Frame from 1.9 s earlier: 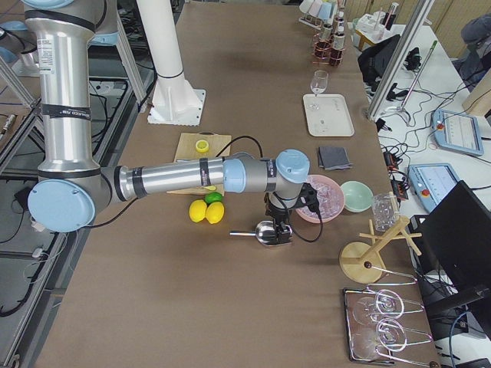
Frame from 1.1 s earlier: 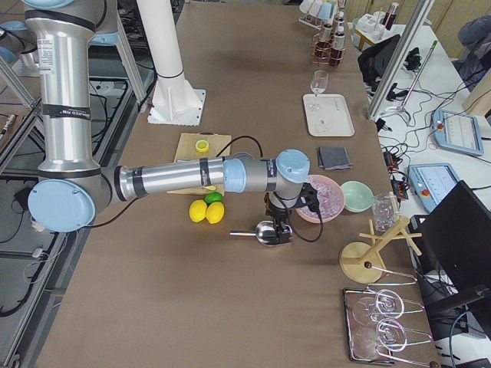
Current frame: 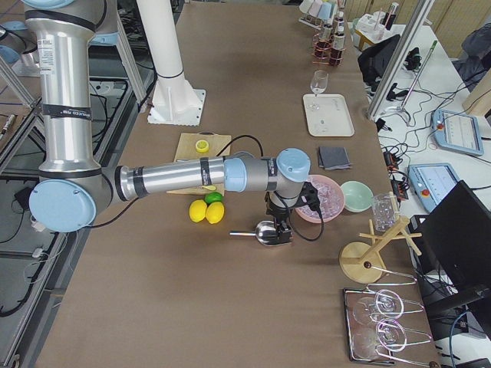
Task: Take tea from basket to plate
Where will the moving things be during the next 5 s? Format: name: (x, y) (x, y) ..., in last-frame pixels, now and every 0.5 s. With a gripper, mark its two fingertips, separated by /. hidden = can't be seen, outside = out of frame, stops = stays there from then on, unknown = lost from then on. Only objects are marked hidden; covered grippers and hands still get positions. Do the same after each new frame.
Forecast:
copper wire basket: (328, 46) (328, 46) (328, 46) (328, 46) (328, 46) (328, 46) (327, 46) (326, 45) (325, 44) (310, 36) (294, 28)
tea bottle with white cap: (337, 48) (337, 48) (337, 48) (337, 48) (337, 48) (337, 48) (336, 47) (335, 47) (333, 47) (318, 41) (301, 35)
tea bottle with white cap: (324, 41) (324, 41) (324, 41) (324, 41) (324, 41) (324, 41) (323, 40) (322, 40) (322, 39) (305, 32) (288, 24)
tea bottle with white cap: (338, 33) (338, 33) (338, 33) (338, 33) (338, 33) (338, 33) (338, 33) (338, 32) (338, 31) (322, 26) (305, 20)
robot's left gripper: outside outside outside outside outside outside outside/(343, 1) (332, 1)/(340, 4) (334, 2)/(338, 3) outside outside
robot's right gripper: (270, 215)/(278, 239) (270, 215)/(278, 238) (273, 212)/(282, 236) (275, 207)/(284, 230) (283, 193)/(292, 217) (286, 184)/(293, 207) (285, 180)/(292, 203) (285, 173)/(291, 196) (284, 169)/(290, 192) (284, 167)/(289, 190) (284, 165)/(288, 187)

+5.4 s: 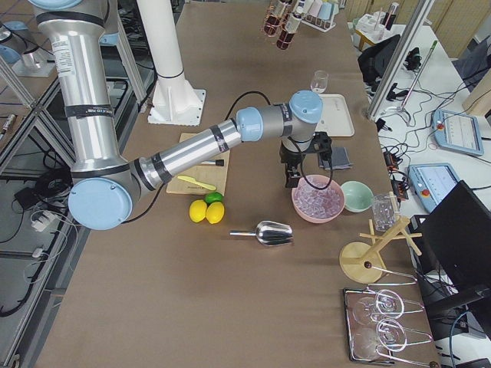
copper wire basket: (282, 22) (274, 37) (266, 52) (259, 64) (256, 70) (253, 76) (252, 78) (253, 80) (254, 83) (255, 86) (248, 96)
tea bottle with white cap: (289, 30) (282, 43) (276, 56) (270, 67) (268, 74) (265, 80) (263, 82) (264, 84) (265, 87) (265, 91) (257, 102)
tea bottle with white cap: (275, 18) (267, 32) (259, 46) (252, 58) (249, 64) (246, 70) (245, 71) (245, 74) (246, 76) (246, 80) (241, 89)
tea bottle with white cap: (292, 15) (285, 28) (277, 40) (271, 50) (268, 56) (265, 62) (263, 62) (264, 64) (265, 66) (265, 69) (260, 79)
robot's left gripper: outside outside (266, 1)/(270, 2) (259, 16)/(264, 16) (260, 22)/(264, 22) (255, 29)/(260, 29) (253, 30)/(258, 31) (252, 37)/(257, 38) (252, 37)/(257, 37) (254, 41)/(259, 41) (249, 50)/(254, 51)

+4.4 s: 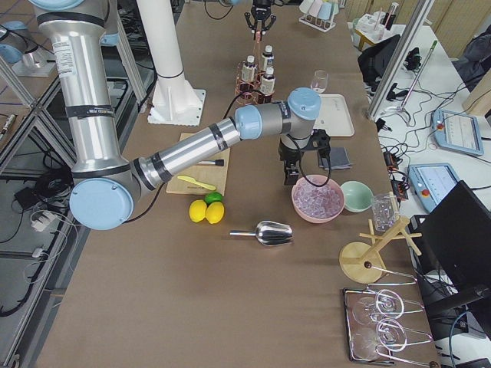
copper wire basket: (255, 85) (249, 95) (246, 100) stops
tea bottle with white cap: (266, 90) (258, 101) (255, 105) stops
tea bottle with white cap: (247, 79) (241, 88) (239, 92) stops
tea bottle with white cap: (265, 67) (261, 78) (259, 83) (258, 87) stops
robot's left gripper: (254, 40)/(259, 40) (250, 49)/(254, 50) (247, 55)/(252, 55) (245, 57)/(250, 58) stops
robot's right gripper: (283, 161)/(287, 184) (284, 158)/(288, 180) (285, 147)/(289, 168) (285, 142)/(289, 163) (285, 142)/(289, 163) (284, 144)/(288, 165) (285, 144)/(290, 165) (285, 137)/(288, 156) (280, 116)/(279, 134) (274, 102)/(269, 118) (271, 90)/(264, 103)

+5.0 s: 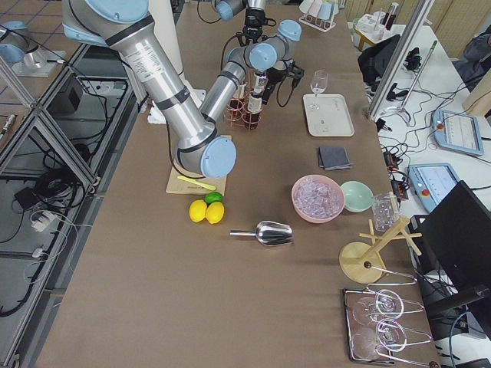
tea bottle with white cap: (254, 107) (254, 107) (254, 107) (254, 107) (254, 107) (251, 103) (248, 95) (253, 90) (259, 86) (273, 88) (292, 93)
robot's right gripper: (271, 91)/(264, 104) (265, 87)/(258, 99) (261, 88)/(255, 98) (258, 90)/(254, 96) (256, 90)/(253, 96) (254, 90)/(252, 94) (249, 79)/(247, 82) (250, 65)/(247, 68) (257, 63)/(255, 66) (266, 65)/(265, 69) (292, 73)/(291, 78)

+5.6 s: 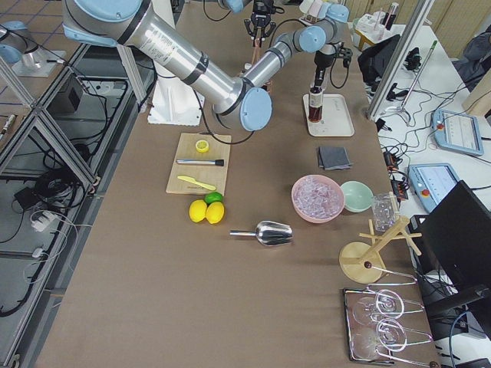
copper wire basket: (255, 87) (262, 76) (269, 64) (277, 49) (288, 37) (303, 31) (315, 27) (321, 26) (323, 30) (321, 34) (320, 36)
tea bottle with white cap: (315, 103) (322, 108) (328, 113) stops
tea bottle with white cap: (246, 82) (254, 68) (261, 55) (271, 44) (282, 33) (297, 29) (308, 27) (314, 25) (317, 28) stops
tea bottle with white cap: (265, 74) (270, 61) (277, 48) (286, 36) (299, 28) (315, 24) (325, 21) (330, 20) (331, 22) stops
robot's left gripper: (254, 47)/(259, 48) (261, 32)/(266, 32) (271, 13)/(275, 14) (279, 3)/(283, 3) outside outside outside outside outside outside outside
robot's right gripper: (315, 85)/(314, 90) (324, 93)/(324, 97) (327, 95)/(328, 100) (329, 95)/(329, 99) (329, 94)/(330, 101) (329, 93)/(330, 101) (325, 91)/(327, 100) (312, 105)/(315, 115) (293, 145)/(297, 159) (285, 183)/(292, 202) (279, 215)/(285, 240)

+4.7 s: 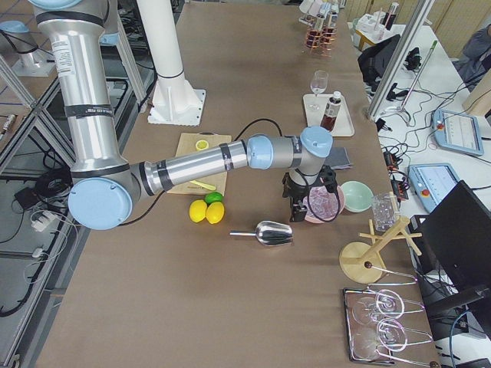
robot's right gripper: (285, 198)/(292, 220) (270, 227)/(274, 253) (264, 233)/(269, 261) (265, 236)/(270, 264) stops

